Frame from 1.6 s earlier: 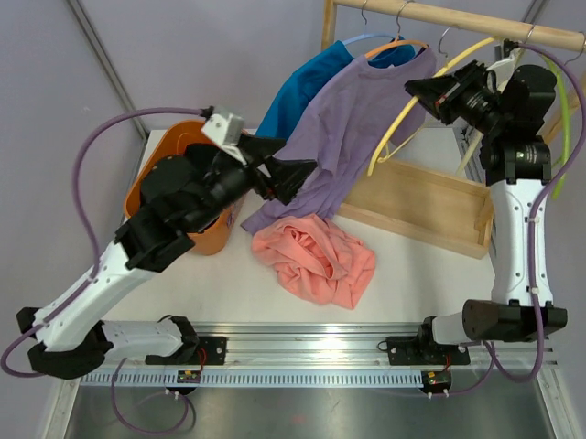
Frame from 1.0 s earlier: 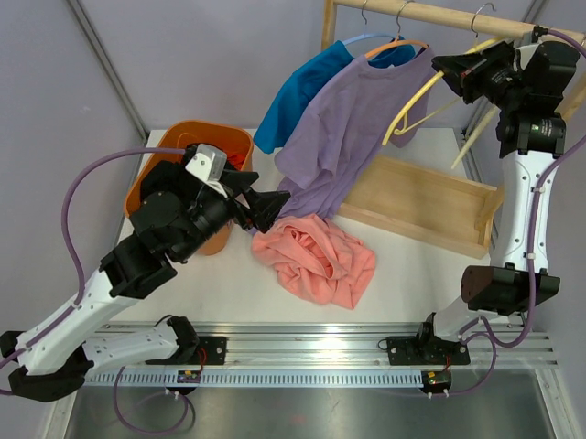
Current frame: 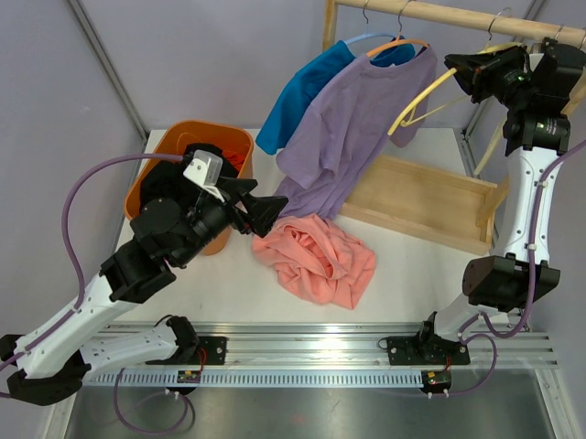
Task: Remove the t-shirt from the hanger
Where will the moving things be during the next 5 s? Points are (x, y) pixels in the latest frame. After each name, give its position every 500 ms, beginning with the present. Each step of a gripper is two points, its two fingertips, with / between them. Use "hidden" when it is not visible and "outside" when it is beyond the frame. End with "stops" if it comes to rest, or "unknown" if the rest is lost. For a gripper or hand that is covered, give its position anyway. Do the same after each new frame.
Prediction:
yellow hanger: (451, 81) (455, 80) (460, 79) (468, 82) (475, 91) stops
robot's left gripper: (258, 182)/(287, 197) (260, 183)/(288, 197) (260, 183)/(289, 198) (264, 182)/(293, 197) (264, 181)/(293, 197) (263, 184)/(291, 200) (263, 187)/(292, 203) (276, 185)/(305, 203) (287, 160)/(319, 179) (303, 118)/(337, 135) (321, 71)/(351, 89)
robot's right gripper: (448, 59)/(448, 61) (458, 52)/(457, 57) (463, 50)/(460, 56) (477, 46)/(469, 61) (479, 43)/(464, 76) (485, 51)/(483, 87) (469, 74)/(478, 103) (437, 140)/(469, 125) (425, 170)/(450, 140) (417, 202)/(440, 167) (408, 219)/(428, 192)

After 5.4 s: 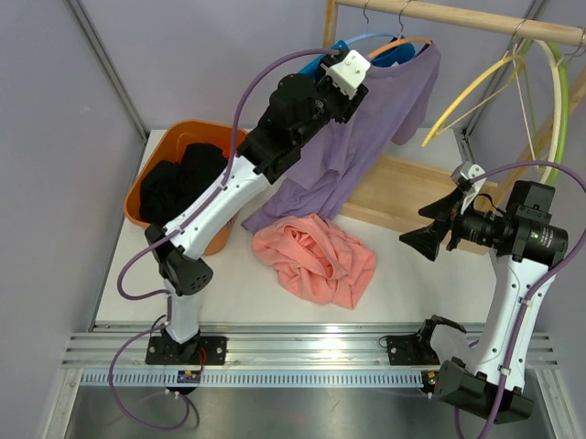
pink t-shirt: (315, 260) (315, 260) (315, 260) (315, 260) (315, 260) (315, 260) (315, 261) (317, 267) (313, 269) (263, 228) (182, 180)
purple t-shirt: (346, 140) (346, 140) (349, 140) (351, 142) (348, 146) (346, 148) (348, 146) (347, 148) (346, 149) stops
orange hanger: (388, 59) (388, 59) (393, 59) stops
robot's left gripper: (343, 72)/(360, 87) (343, 78)/(356, 89) (355, 83)/(358, 86) (362, 85)/(365, 88) (354, 80)/(376, 97) (274, 100)/(311, 116) (278, 251)/(306, 237) (303, 263)/(319, 253) (298, 268)/(301, 267) (233, 209)/(238, 209) (172, 139)/(178, 139)
robot's right gripper: (401, 236)/(419, 212) (398, 240)/(415, 218) (397, 242)/(413, 220) (397, 243)/(413, 221) (396, 244)/(412, 222) (397, 244)/(414, 223) stops

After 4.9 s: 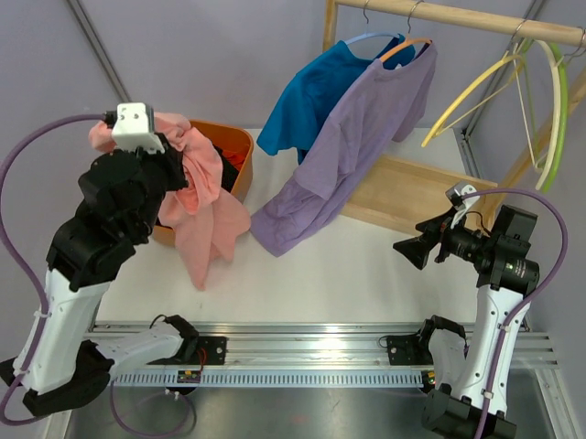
pink t-shirt: (186, 190) (154, 115) (181, 155) (188, 192) stops
robot's left gripper: (175, 149)/(181, 149) (110, 57)/(116, 55) (173, 128)/(177, 126) (199, 201)/(214, 193) (176, 171)/(205, 160) (180, 162)/(210, 156) (236, 125)/(269, 137) (322, 90)/(352, 107) (346, 60)/(371, 77) (360, 70)/(372, 80) (366, 75)/(368, 77)

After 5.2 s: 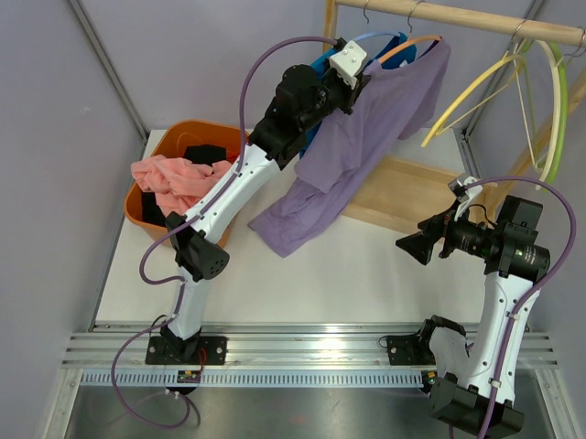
purple t-shirt: (351, 147) (356, 147) (360, 147) (370, 147) (391, 147) (350, 174) (314, 213) (317, 250) (329, 260) (335, 263) (343, 262)
orange hanger: (401, 55) (406, 56) (410, 56) (420, 54) (438, 51) (379, 98) (328, 169) (330, 242) (343, 256) (349, 256) (358, 243)
blue t-shirt: (335, 102) (337, 102) (339, 102) (345, 100) (358, 96) (355, 102) (352, 108) (351, 112) stops
robot's left gripper: (366, 75)/(369, 77) (370, 75)/(373, 77) (372, 75)/(375, 76) (377, 73)/(379, 75) (394, 74)/(397, 76) (350, 97)/(352, 99) (280, 190)/(282, 192) (282, 261)/(283, 263) (296, 261)/(297, 263) (301, 261)/(302, 263) (284, 224)/(302, 241)
robot's right gripper: (398, 241)/(418, 225) (398, 241)/(418, 225) (398, 242)/(418, 225) (398, 242)/(418, 225) (398, 241)/(418, 226) (399, 249)/(417, 221) (401, 235)/(415, 205) (370, 272)/(369, 239) (362, 277)/(359, 248) (357, 263)/(357, 261) (374, 250)/(374, 248)

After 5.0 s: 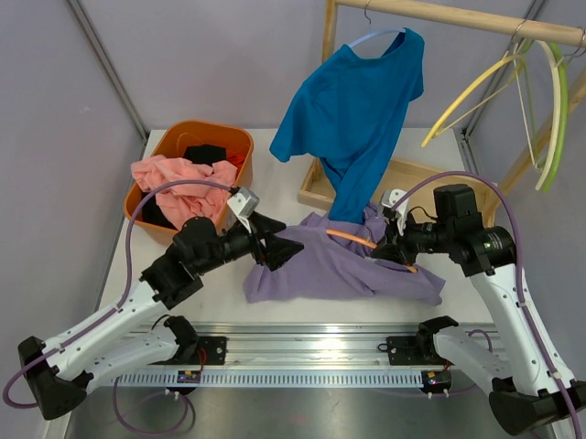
purple t-shirt: (342, 262) (353, 261) (360, 260) (361, 259) (363, 257) (369, 254) (366, 252) (364, 259) (363, 267) stops
orange hanger: (357, 243) (372, 236) (374, 238) (374, 238) (374, 239) (377, 241) (382, 244) (383, 254) (384, 264) stops
robot's left gripper: (286, 226)/(303, 244) (311, 237)/(335, 239) (338, 233)/(357, 231) (345, 229)/(347, 228) (343, 228)/(344, 228) (381, 234)/(381, 234) (361, 244)/(379, 263) (314, 222)/(326, 264) (333, 243)/(334, 281) (342, 259)/(342, 269) (341, 271)/(341, 275)
robot's right gripper: (372, 251)/(373, 250) (384, 244)/(385, 243) (386, 247)/(386, 246) (386, 247)/(386, 246) (385, 249)/(386, 247) (380, 245)/(381, 244) (377, 239)/(377, 237) (375, 252)/(375, 251) (371, 267)/(371, 266) stops

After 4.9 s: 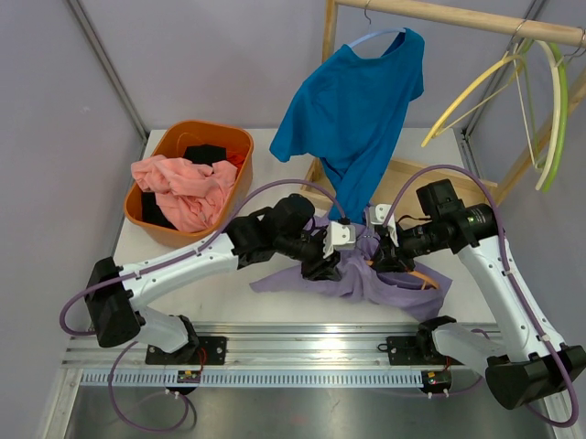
purple t-shirt: (362, 268) (361, 268) (344, 267) (326, 253) (316, 244) (312, 243) (307, 243) (305, 250) (307, 254) (310, 257) (311, 259)
orange hanger: (385, 263) (385, 262) (348, 249) (324, 222) (311, 206) (307, 201) (295, 200) (305, 201) (321, 219) (336, 241) (343, 254)
robot's left gripper: (340, 268)/(341, 278) (339, 271)/(339, 274) (309, 274)/(311, 277) (292, 247)/(294, 249) (282, 244)/(284, 245) (277, 244)/(280, 245) (268, 243)/(270, 245) (265, 246)/(267, 248) (300, 257)/(302, 260) (310, 256)/(310, 259) (311, 264)/(311, 267)
robot's right gripper: (369, 268)/(369, 267) (367, 266)/(366, 263) (364, 246)/(373, 221) (368, 238)/(387, 217) (361, 241)/(376, 216) (354, 209)/(356, 206) (370, 198)/(370, 198) (368, 236)/(368, 236) (375, 264)/(378, 240) (367, 263)/(368, 240) (366, 265)/(364, 240)

